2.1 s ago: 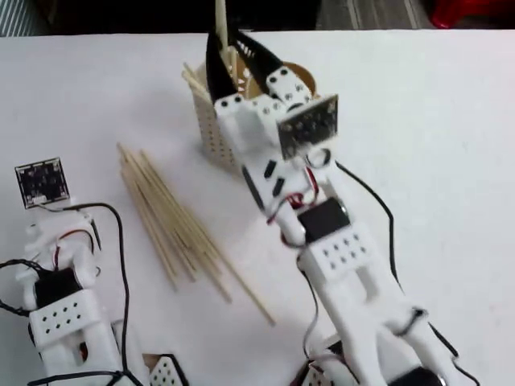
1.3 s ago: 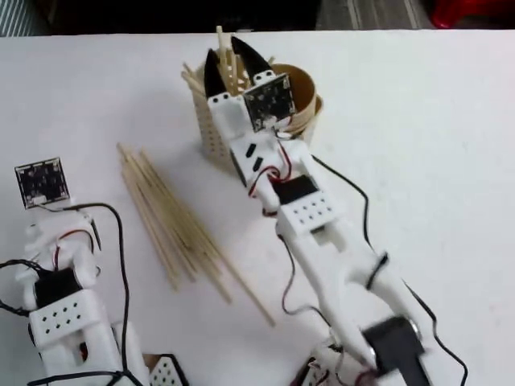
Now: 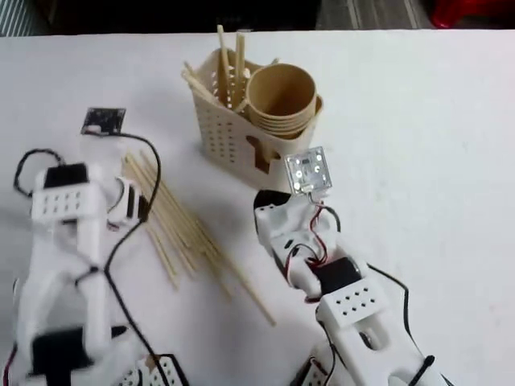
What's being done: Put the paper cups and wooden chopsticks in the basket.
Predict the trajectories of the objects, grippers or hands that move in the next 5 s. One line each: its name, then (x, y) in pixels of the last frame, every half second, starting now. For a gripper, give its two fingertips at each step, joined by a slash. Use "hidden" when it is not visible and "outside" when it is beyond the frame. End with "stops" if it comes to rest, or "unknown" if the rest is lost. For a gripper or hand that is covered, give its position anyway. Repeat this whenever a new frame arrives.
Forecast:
wooden chopstick: (150, 231) (150, 231) (144, 228) (136, 203) (139, 151) (143, 99) (168, 52) (208, 46) (216, 81) (213, 101) (213, 101)
wooden chopstick: (154, 195) (156, 196) (163, 197) (169, 197) stops
left gripper: (109, 197)/(132, 199) (120, 211)/(145, 213) (129, 218)/(148, 220) (134, 193)/(141, 194) (137, 136)/(145, 136) (139, 79)/(148, 79) (163, 31)/(172, 32) (201, 23)/(212, 25) (168, 55)/(191, 59) (136, 105)/(166, 109) (132, 156)/(160, 160)

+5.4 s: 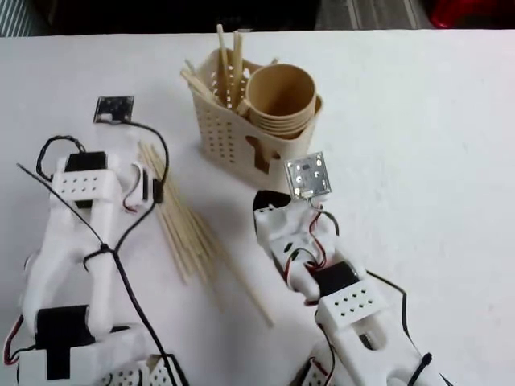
wooden chopstick: (163, 220) (163, 220) (161, 221) (161, 222) (151, 234) (153, 182) (158, 114) (164, 46) (208, 42) (213, 93) (212, 105)
wooden chopstick: (167, 211) (167, 211) (165, 213) (165, 214) (153, 223) (154, 174) (159, 109) (164, 45) (209, 44) (228, 105) (229, 119)
left gripper: (129, 197)/(156, 200) (143, 209)/(167, 209) (145, 209)/(165, 209) (151, 208)/(171, 208) (148, 217)/(159, 217) (150, 163)/(159, 164) (154, 93)/(164, 95) (157, 24)/(168, 25) (201, 8)/(211, 11) (158, 43)/(187, 46) (75, 101)/(108, 100)

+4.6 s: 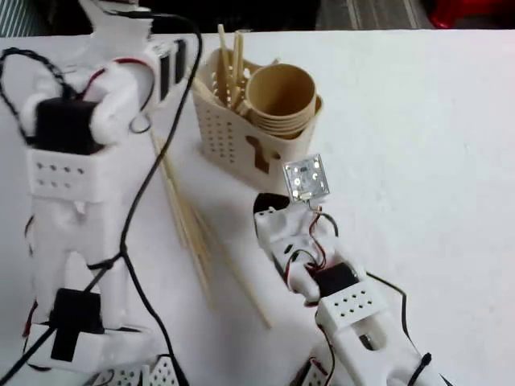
wooden chopstick: (188, 220) (188, 220) (188, 220) (188, 220) (188, 220) (188, 220) (188, 221) (188, 222) (190, 195) (197, 106) (214, 43)
wooden chopstick: (193, 247) (193, 247) (193, 247) (193, 247) (193, 247) (194, 247) (197, 249) (204, 253) (217, 257) stops
left gripper: (145, 52)/(179, 55) (58, 113)/(90, 111) (55, 183)/(85, 180) (82, 229)/(108, 227) (86, 251)/(110, 249) stops
right gripper: (260, 195)/(271, 193) (260, 195)/(271, 193) (247, 211)/(257, 209) (213, 225)/(224, 219) (184, 233)/(200, 222) (186, 242)/(204, 230) (189, 239)/(202, 230) (192, 236)/(200, 231) (194, 206)/(203, 201) (199, 127)/(210, 122) (206, 44)/(219, 40)

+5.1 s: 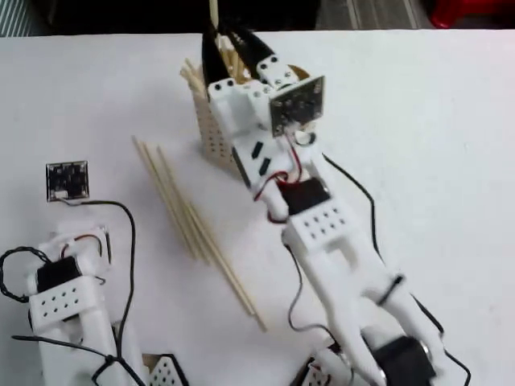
wooden chopstick: (217, 32) (223, 50) (223, 87) stops
right gripper: (208, 27)/(221, 23) (216, 34)/(228, 31) (215, 73)/(242, 59) (216, 224)/(238, 209) (202, 253)/(223, 237) (204, 253)/(222, 240) (201, 245)/(219, 233) (201, 240)/(219, 228) (192, 247)/(211, 233) stops

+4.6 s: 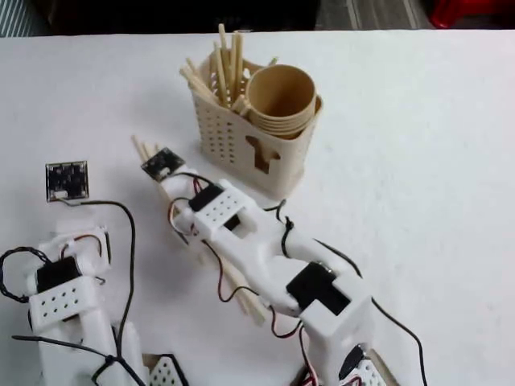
wooden chopstick: (225, 265) (230, 261) (234, 258) (233, 257) (231, 251) (229, 241) (209, 125) (228, 40) (236, 79) (242, 94) (244, 94)
wooden chopstick: (216, 255) (223, 255) (227, 255) (228, 255) (226, 249) (224, 240) (208, 125) (228, 42) (233, 89) (235, 111) (236, 113)
left gripper: (84, 252)/(107, 249) (84, 252)/(107, 249) (84, 252)/(107, 249) (84, 252)/(107, 249) (84, 252)/(107, 249) (84, 252)/(107, 249) (84, 252)/(107, 249) (84, 252)/(107, 249) (84, 252)/(107, 249) (84, 252)/(107, 249) (94, 240)/(120, 239)
right gripper: (192, 244)/(211, 232) (196, 244)/(215, 232) (202, 241)/(222, 228) (208, 239)/(224, 228) (210, 233)/(221, 225) (209, 221)/(217, 216) (196, 115)/(210, 110) (216, 10)/(232, 7) (219, 29)/(243, 22) (226, 125)/(247, 117) (241, 212)/(256, 206)

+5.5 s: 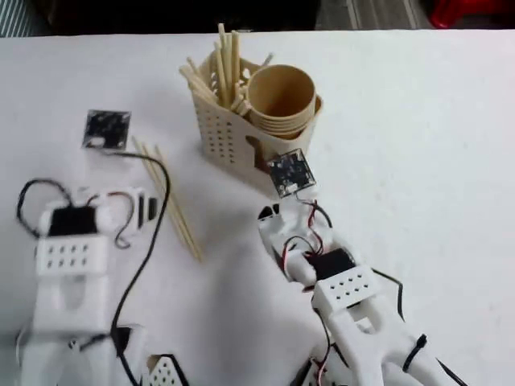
wooden chopstick: (159, 191) (156, 192) (153, 194) (149, 196) (135, 175) (129, 101) (171, 48) (222, 53) (244, 85) stops
wooden chopstick: (169, 200) (163, 202) (157, 205) (151, 207) (136, 187) (133, 112) (175, 55) (222, 55) (237, 83) (230, 81) (230, 81)
left gripper: (121, 211)/(151, 212) (134, 204)/(156, 205) (148, 198)/(161, 198) (146, 196)/(156, 197) (132, 166)/(141, 167) (125, 92)/(136, 92) (165, 35)/(177, 36) (201, 19)/(217, 22) (186, 42)/(212, 46) (143, 108)/(173, 112) (129, 179)/(156, 181)

